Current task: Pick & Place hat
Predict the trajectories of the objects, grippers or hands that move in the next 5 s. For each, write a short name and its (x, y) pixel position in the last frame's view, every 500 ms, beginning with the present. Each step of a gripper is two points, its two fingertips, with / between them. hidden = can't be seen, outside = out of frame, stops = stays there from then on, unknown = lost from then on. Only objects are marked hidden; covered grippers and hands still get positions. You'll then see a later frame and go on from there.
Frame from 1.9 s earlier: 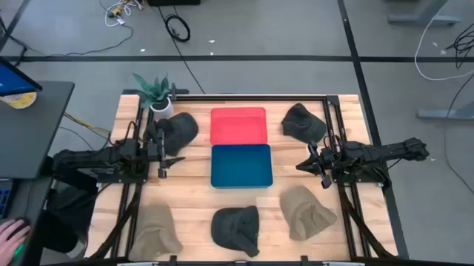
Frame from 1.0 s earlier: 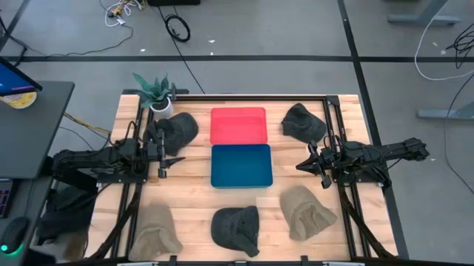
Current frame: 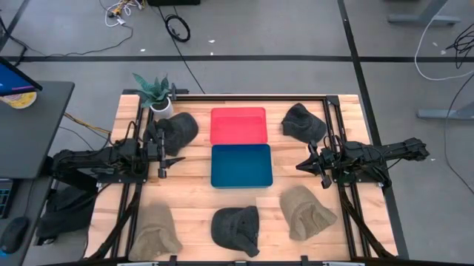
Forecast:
robot's right gripper: (296, 169)/(296, 167) (296, 169)/(296, 167) (296, 169)/(296, 167) (296, 169)/(296, 167) (296, 169)/(296, 167) (296, 169)/(296, 167) (296, 169)/(296, 167) (296, 169)/(296, 167) (296, 169)/(296, 167) (296, 169)/(296, 167) (304, 161)/(304, 159)

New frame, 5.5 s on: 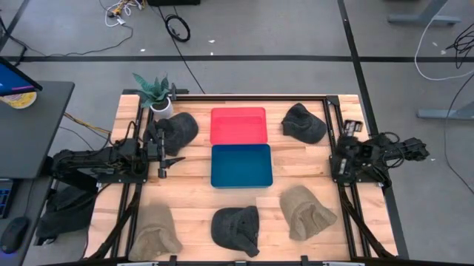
robot's right gripper: (337, 144)/(337, 143) (367, 136)/(367, 134) (394, 150)/(394, 148) (404, 135)/(405, 133) (392, 96)/(392, 95) (356, 75)/(357, 74) (353, 73)/(355, 73) (342, 75)/(343, 75) (332, 75)/(333, 74) (314, 81)/(316, 80) (320, 69)/(321, 68)

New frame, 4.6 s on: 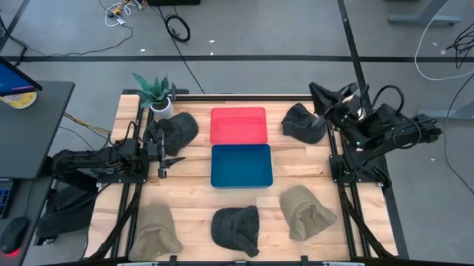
robot's right gripper: (310, 85)/(311, 84) (326, 58)/(328, 57) (356, 42)/(358, 41) (354, 20)/(357, 19) (332, 23)/(335, 22) (341, 18)/(344, 17) (321, 14)/(324, 13) (311, 64)/(313, 63) (299, 102)/(299, 101) (300, 118)/(302, 114) (300, 131)/(303, 120)

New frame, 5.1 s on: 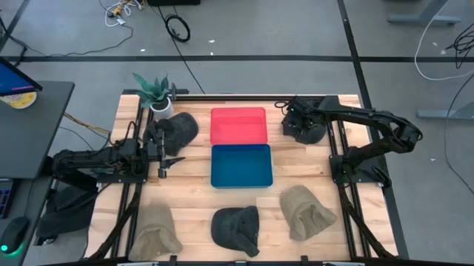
dark gray cap: (304, 124) (305, 125) (307, 125) (280, 128) (253, 143) (243, 157) (244, 162) (244, 163) (245, 165) stops
robot's right gripper: (300, 132)/(303, 121) (301, 133)/(304, 125) (304, 128)/(304, 128) (281, 126)/(281, 126) (258, 154)/(258, 154) (246, 168)/(246, 168) (246, 173)/(246, 173) (246, 177)/(244, 175) (240, 167)/(238, 159) (240, 154)/(240, 148) (244, 163)/(244, 159)

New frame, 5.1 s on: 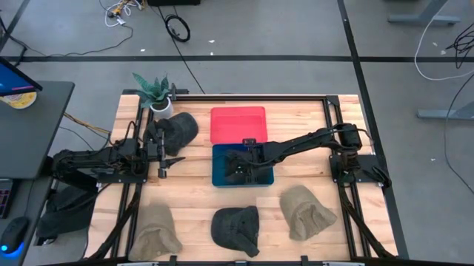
dark gray cap: (236, 230) (236, 230) (236, 230) (236, 230) (236, 228) (236, 221) (236, 214) (236, 192) (237, 161) (239, 164) (242, 166)
robot's right gripper: (244, 163)/(244, 160) (240, 173)/(238, 168) (241, 200)/(234, 190) (240, 221)/(232, 211) (240, 231)/(232, 223) (234, 229)/(231, 225) (231, 221)/(231, 220) (236, 179)/(235, 179) (236, 158)/(235, 158) (241, 160)/(241, 159) (241, 159)/(240, 158)

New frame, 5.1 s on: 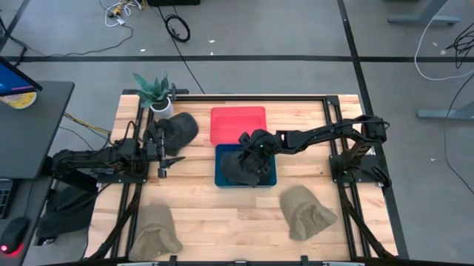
tan cap: (306, 213) (306, 213) (306, 213) (306, 213) (306, 213) (306, 213) (306, 213) (306, 213) (306, 211) (306, 206) (306, 202)
robot's right gripper: (241, 160)/(239, 158) (240, 162)/(237, 154) (250, 184)/(248, 177) (254, 172)/(254, 172) (254, 174)/(254, 174) (257, 178)/(255, 173) (281, 205)/(278, 193) (304, 220)/(302, 208) (306, 213)/(304, 202) (306, 207)/(306, 206) (305, 182)/(305, 182)

